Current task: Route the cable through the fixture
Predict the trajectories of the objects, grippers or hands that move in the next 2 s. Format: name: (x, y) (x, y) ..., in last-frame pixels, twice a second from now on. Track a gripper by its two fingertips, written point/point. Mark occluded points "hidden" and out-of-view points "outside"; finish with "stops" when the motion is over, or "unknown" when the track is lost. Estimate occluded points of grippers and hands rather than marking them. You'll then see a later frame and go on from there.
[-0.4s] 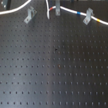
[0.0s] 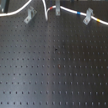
robot gripper: outside (37, 4)/(38, 2) (35, 5)/(36, 2) (29, 3)/(30, 1) (24, 1)/(25, 0)

